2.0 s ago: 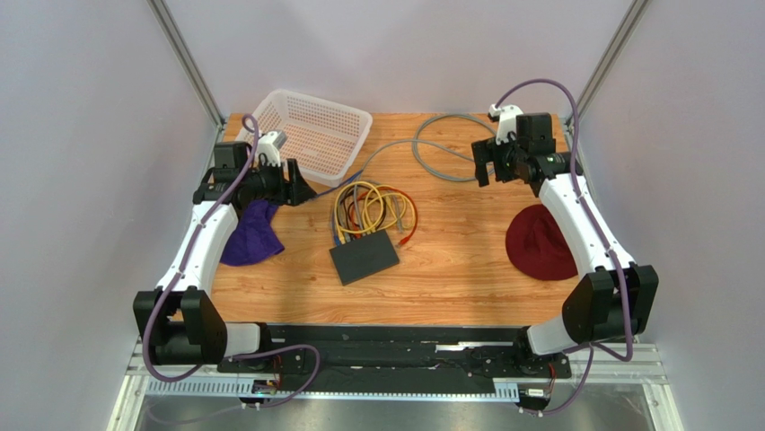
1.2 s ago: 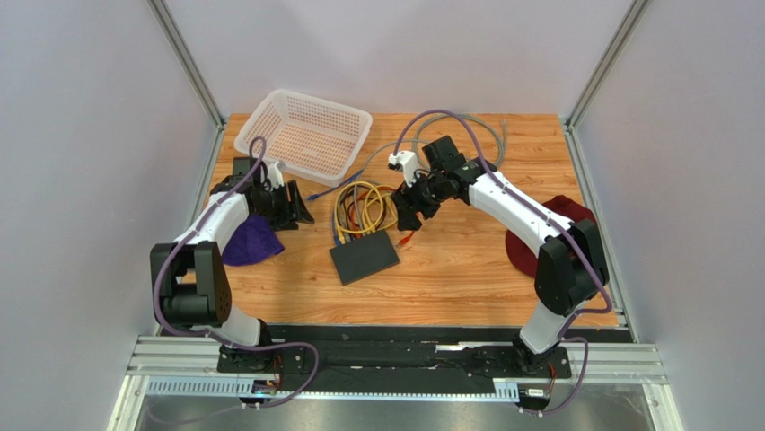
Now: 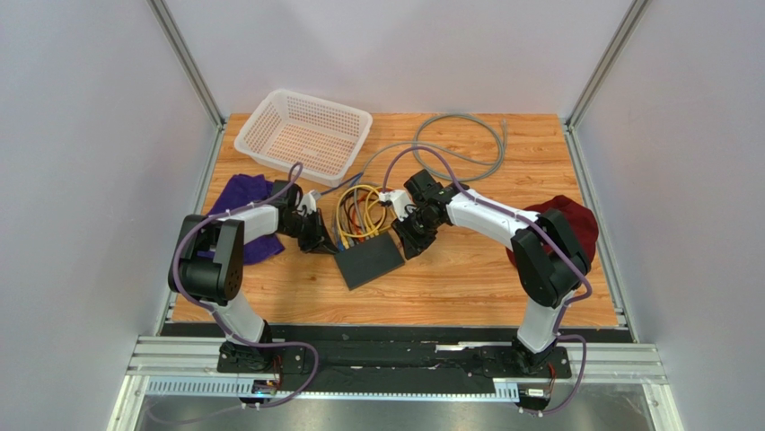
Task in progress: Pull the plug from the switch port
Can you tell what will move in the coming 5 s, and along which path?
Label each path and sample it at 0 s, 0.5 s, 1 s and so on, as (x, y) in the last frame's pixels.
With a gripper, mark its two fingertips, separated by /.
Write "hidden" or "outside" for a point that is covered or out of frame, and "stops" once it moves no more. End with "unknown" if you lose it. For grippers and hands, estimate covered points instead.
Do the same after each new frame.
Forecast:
black network switch: (369, 260) (385, 263) (396, 265) (407, 256) (421, 243) (423, 241) (423, 241) (424, 252) (431, 261) stops
yellow ethernet cable: (382, 213) (389, 213) (393, 214) (403, 206) (415, 195) (415, 194) (413, 195) (398, 208) (385, 225) stops
coiled yellow ethernet cable: (361, 214) (371, 217) (378, 220) (385, 212) (395, 203) (399, 203) (396, 203) (385, 222) (379, 249) stops
long grey cable: (433, 160) (433, 161) (433, 162) (435, 159) (438, 154) (439, 153) (439, 153) (434, 157) (418, 172) stops
red ethernet cable: (384, 214) (390, 215) (394, 216) (403, 208) (414, 198) (416, 196) (415, 196) (405, 208) (390, 228) stops
blue ethernet cable: (338, 203) (347, 205) (353, 207) (356, 202) (360, 197) (361, 196) (361, 198) (353, 211) (345, 239) stops
black ethernet cable: (362, 211) (369, 214) (374, 216) (379, 212) (386, 207) (387, 207) (386, 209) (376, 224) (369, 249) stops
robot's left gripper: (338, 252)/(338, 252) (363, 260)/(363, 260) (350, 261)/(350, 261) (373, 279)/(373, 279) (412, 277)/(412, 277) (382, 207)/(388, 211) (381, 240)/(383, 242) (393, 264)/(396, 266) (406, 280)/(408, 284) (383, 198)/(387, 206) (409, 193)/(412, 195)
robot's right gripper: (408, 258)/(411, 254) (429, 278)/(430, 277) (436, 286)/(437, 286) (439, 279)/(439, 279) (453, 247)/(453, 247) (444, 219)/(457, 216) (422, 213)/(432, 210) (412, 222)/(416, 220) (395, 241)/(400, 238) (411, 215)/(425, 207) (441, 209)/(452, 204)

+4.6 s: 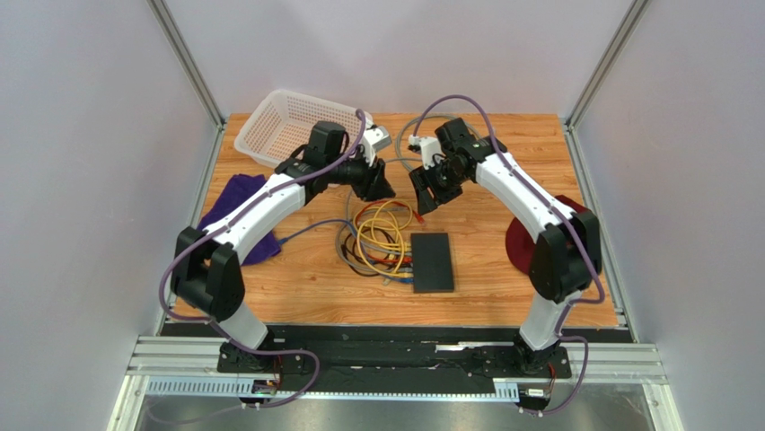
robot's left gripper: (390, 187)/(394, 194) (408, 203)/(412, 205) (409, 237)/(412, 239) (403, 242)/(407, 246) (407, 244)/(411, 247) stops
robot's right gripper: (422, 213)/(436, 204) (431, 216)/(439, 212) (427, 232)/(431, 230) (427, 252)/(434, 249) (424, 256)/(431, 253) stops

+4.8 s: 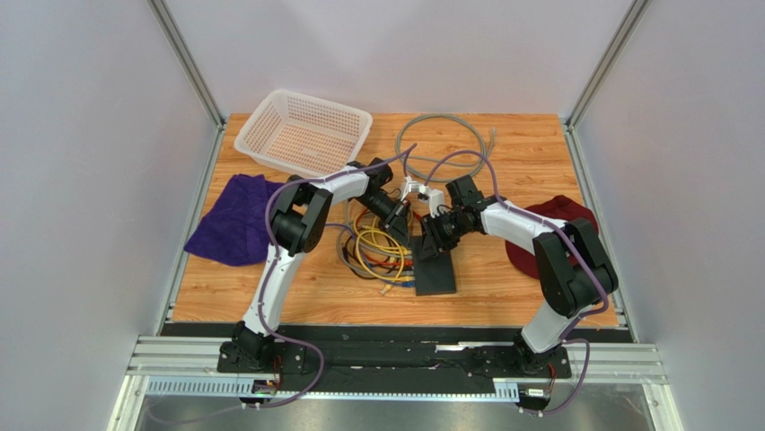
long grey cable: (416, 174) (416, 174) (416, 174) (410, 174) (409, 174) (408, 174) (399, 174) (393, 174) stops
robot's left gripper: (410, 248)/(410, 248) (409, 248)/(409, 248) (404, 248)/(404, 248) (400, 256)/(400, 256) (398, 256)/(398, 256) (396, 254)/(396, 254) (389, 222)/(389, 222) (371, 218)/(372, 219) (389, 230)/(389, 233) (402, 242)/(401, 244) (399, 224)/(399, 228)

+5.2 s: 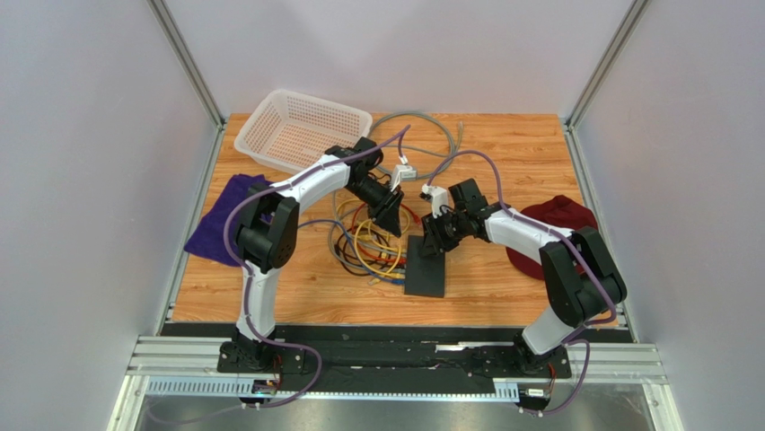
robot's left gripper: (400, 232)/(401, 236) (403, 233)/(405, 237) (391, 233)/(394, 238) (372, 241)/(373, 243) (382, 231)/(384, 237) (400, 238)/(402, 241) (404, 243)/(406, 246) (404, 249)/(406, 251) stops

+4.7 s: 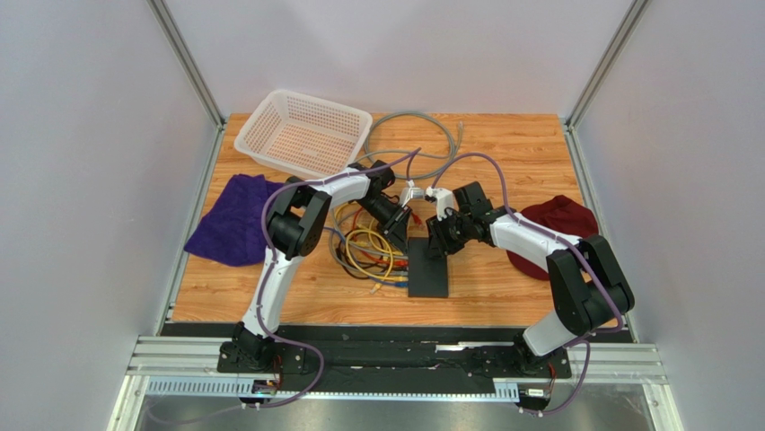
yellow ethernet cable: (369, 220) (369, 220) (369, 220) (369, 220) (370, 214) (376, 192) (374, 189) (338, 112) (289, 127) (266, 200) (285, 206)
robot's left gripper: (407, 253)/(408, 254) (406, 255)/(407, 255) (405, 256)/(406, 256) (402, 256)/(402, 256) (401, 228)/(401, 229) (410, 173)/(410, 174) (402, 173)/(402, 173) (393, 38)/(394, 39) (352, 65)/(352, 65) (301, 165)/(301, 165) (286, 171)/(294, 178)

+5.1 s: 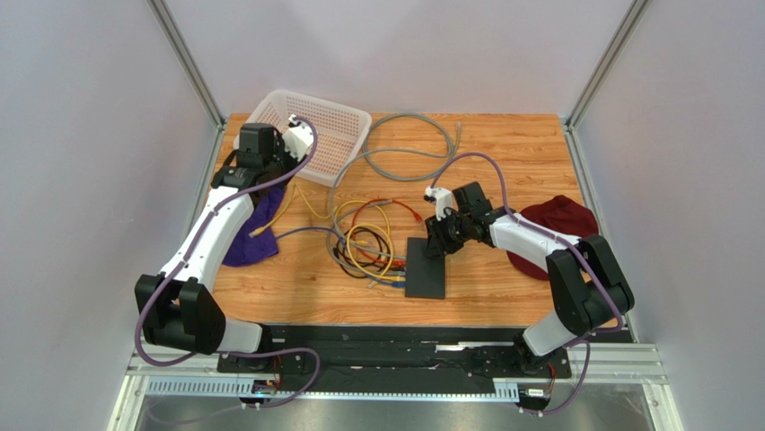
yellow ethernet cable: (292, 203) (299, 208) (313, 213) stops
robot's left gripper: (281, 164)/(290, 172) (379, 192)/(382, 200) (406, 226)/(409, 230) (402, 236)/(405, 240) (402, 251)/(404, 254) (405, 255)/(407, 257) stops

